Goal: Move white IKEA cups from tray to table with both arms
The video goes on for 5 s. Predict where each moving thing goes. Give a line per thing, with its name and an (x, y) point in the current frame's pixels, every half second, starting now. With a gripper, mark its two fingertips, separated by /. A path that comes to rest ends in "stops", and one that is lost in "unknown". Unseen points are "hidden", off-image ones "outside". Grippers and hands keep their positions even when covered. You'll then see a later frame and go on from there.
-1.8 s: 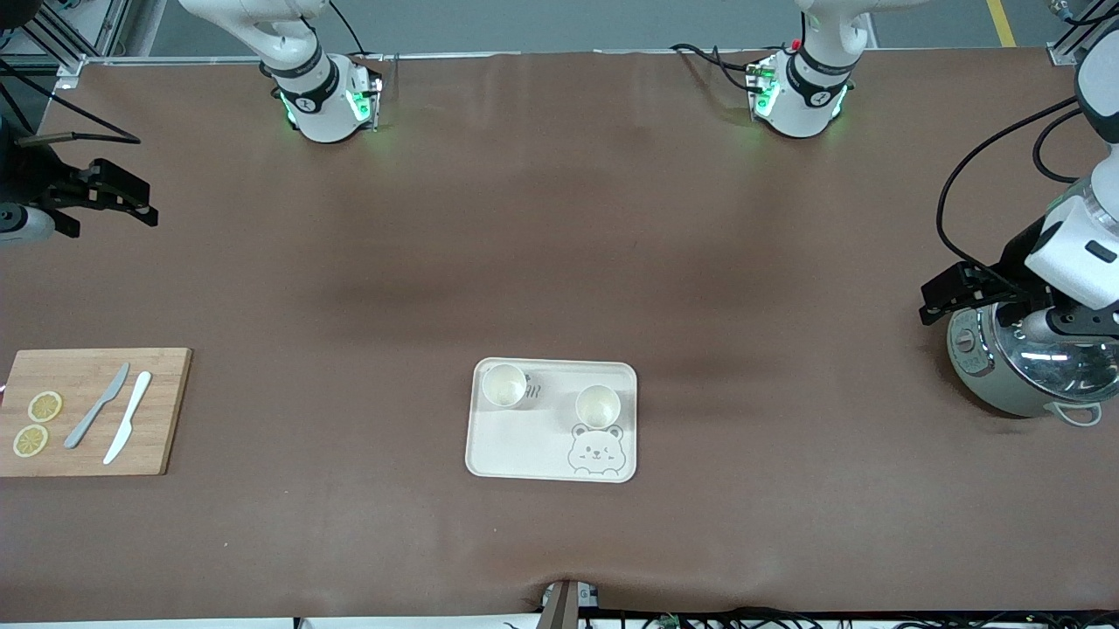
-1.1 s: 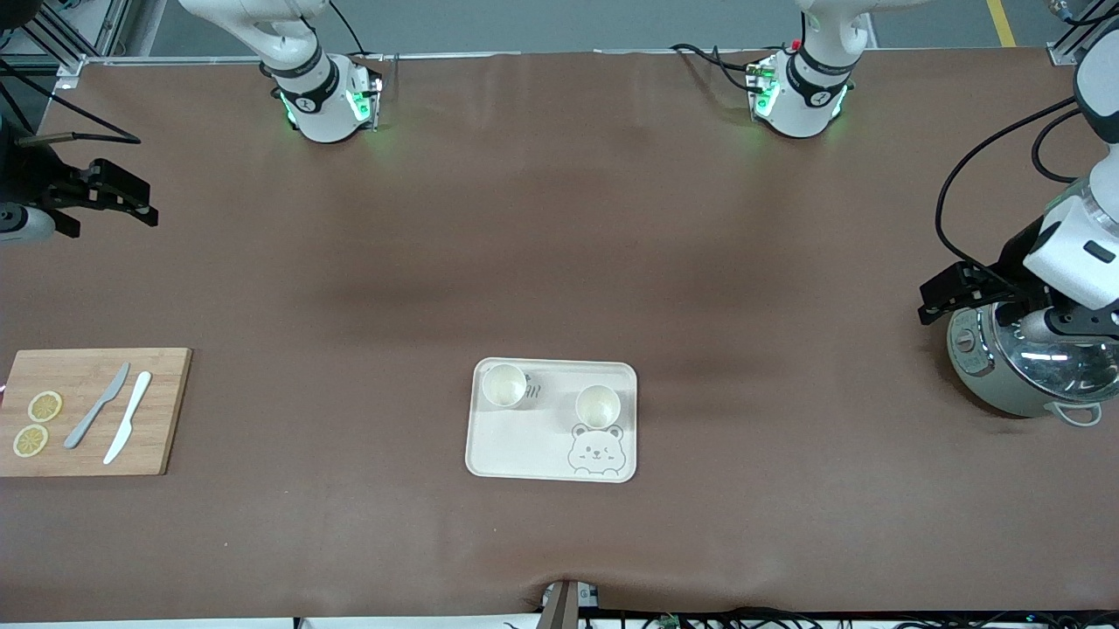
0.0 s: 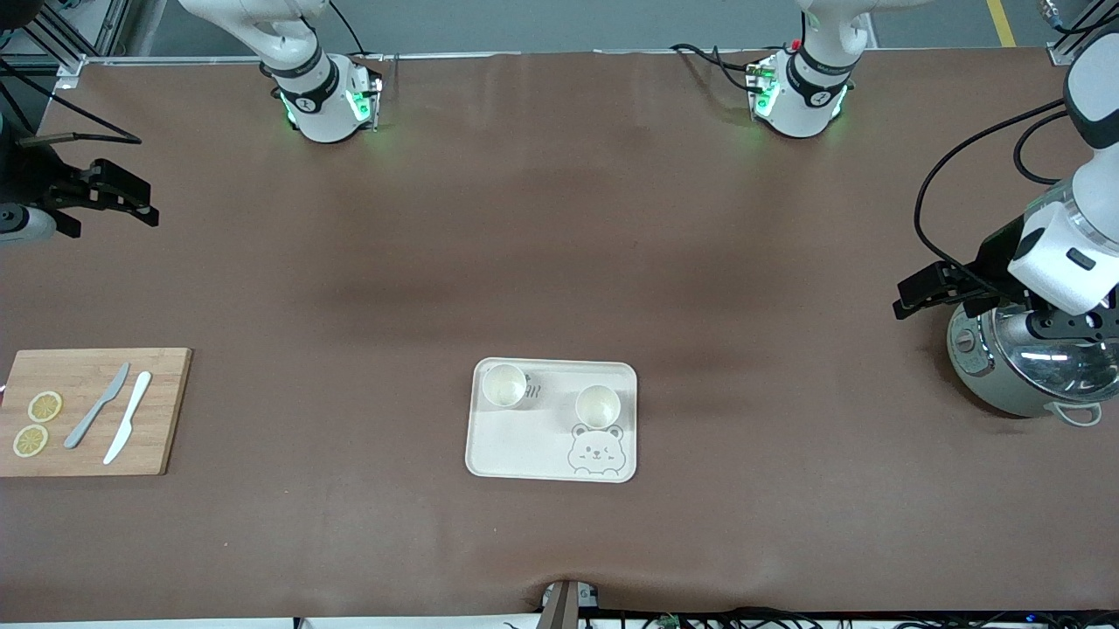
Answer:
robot's left gripper: (898, 314)/(963, 313) (889, 318)/(952, 314) (807, 328)/(869, 318) (685, 338)/(744, 325) (647, 378)/(701, 366) (638, 391)/(691, 382) (630, 395)/(683, 389) (603, 398)/(655, 395) (590, 400)/(640, 397) (600, 407)/(650, 404) (604, 417)/(652, 413)
robot's right gripper: (84, 231)/(155, 220) (84, 231)/(156, 220) (84, 231)/(156, 220) (91, 239)/(161, 228) (103, 254)/(170, 243) (116, 266)/(181, 256) (157, 277)/(219, 272) (196, 288)/(252, 290) (232, 294)/(287, 301) (236, 295)/(291, 303) (254, 293)/(306, 307)

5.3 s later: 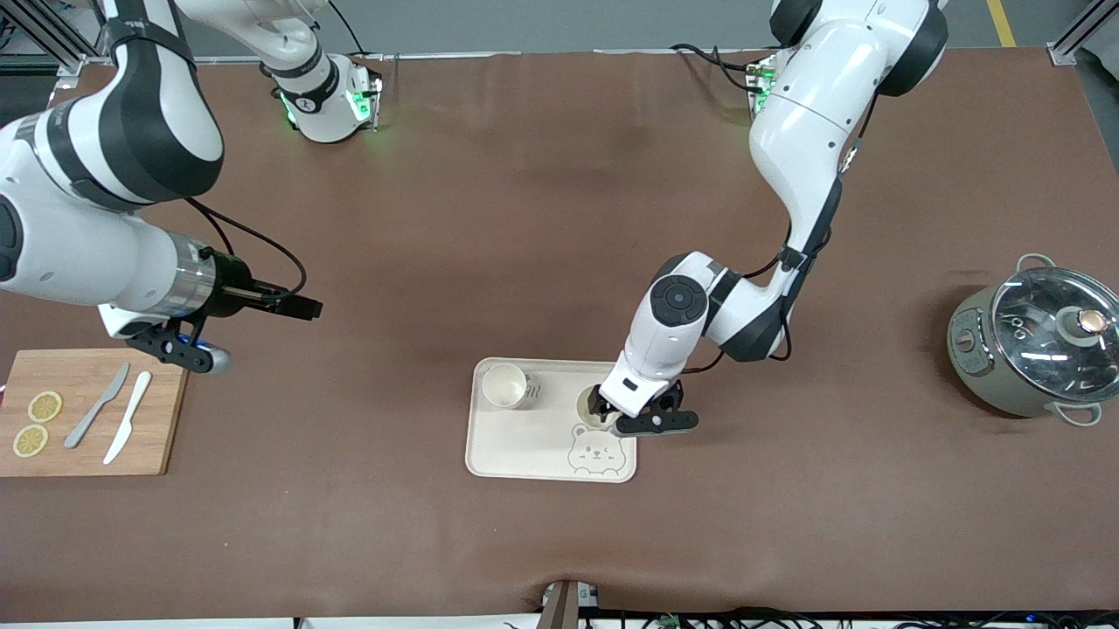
white cup: (598, 405) (598, 405) (601, 409) (600, 413) (598, 417) (597, 411) (614, 399) (643, 383) (701, 375) (779, 372) (822, 381)
robot's left gripper: (602, 417)/(650, 413) (599, 416)/(646, 413) (605, 419)/(636, 417) (617, 420)/(620, 420) (613, 420)/(615, 419) (609, 412)/(611, 412) (629, 401)/(632, 401) (656, 377)/(659, 376) (720, 375)/(723, 375) (807, 373)/(810, 373) (846, 385)/(850, 386)
robot's right gripper: (267, 293)/(318, 309) (301, 298)/(350, 318) (334, 308)/(382, 331) (365, 326)/(410, 351) (388, 340)/(430, 367) (414, 350)/(452, 380) (439, 352)/(474, 384) (470, 348)/(504, 379) (480, 355)/(509, 381) (486, 360)/(505, 378) (497, 370)/(498, 371)

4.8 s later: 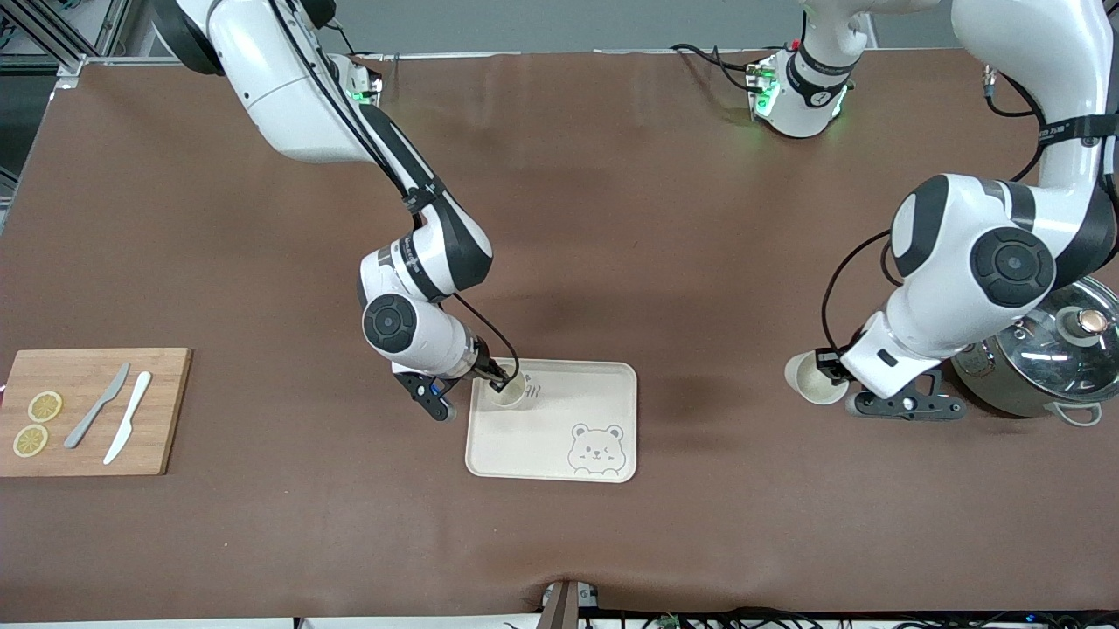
white cup: (507, 384) (509, 385) (493, 386) (440, 382) (387, 377) (331, 366) (284, 351) (257, 342) (245, 330) (243, 325) (243, 321)
robot's left gripper: (834, 380)/(837, 380) (843, 393)/(846, 393) (833, 397)/(836, 397) (829, 395)/(832, 395) (825, 400)/(828, 400) (825, 402)/(827, 402) (819, 403)/(831, 403) (808, 403)/(854, 406) (843, 368)/(902, 371) (869, 314)/(937, 316) (881, 309)/(949, 308)
robot's right gripper: (491, 364)/(502, 375) (498, 373)/(498, 374) (481, 375)/(481, 376) (430, 371)/(431, 371) (371, 370)/(372, 370) (311, 363)/(312, 363) (264, 350)/(265, 350) (230, 342)/(231, 342) (221, 331)/(222, 330) (221, 325)/(222, 325) (220, 322)/(221, 322)

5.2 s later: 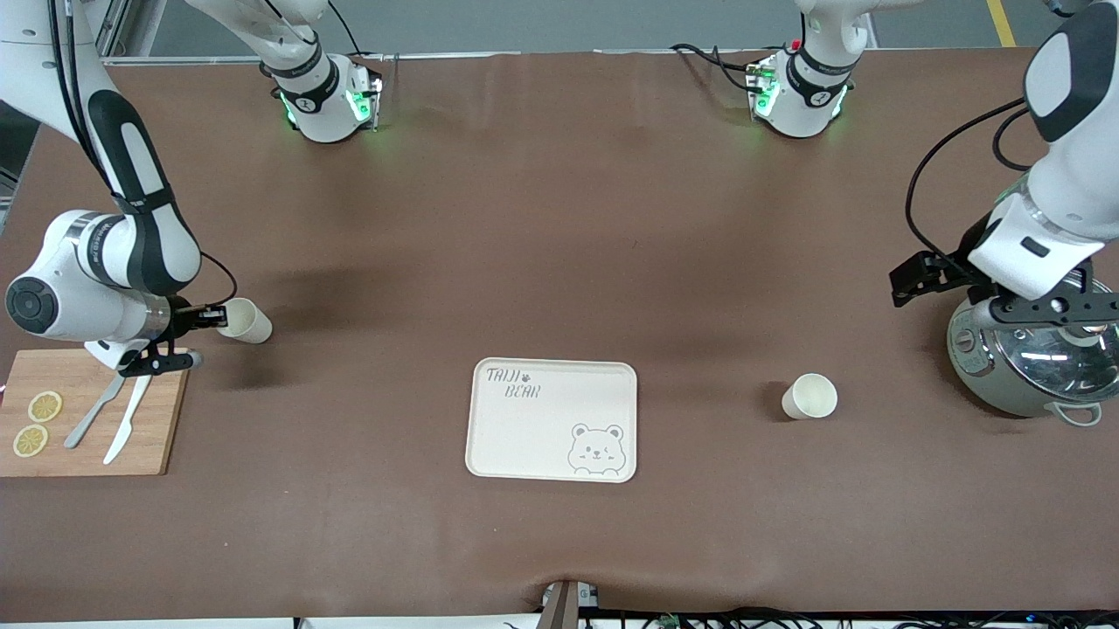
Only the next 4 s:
robot's left gripper: (898, 302)/(967, 299) (924, 300)/(991, 295) (918, 299)/(985, 294) stops
robot's right gripper: (220, 321)/(223, 321) (208, 324)/(234, 320) (188, 324)/(233, 316) (155, 354)/(206, 344) (95, 368)/(159, 353) (82, 364)/(150, 345) (68, 294)/(144, 276) (60, 235)/(138, 216) (91, 236)/(162, 219)

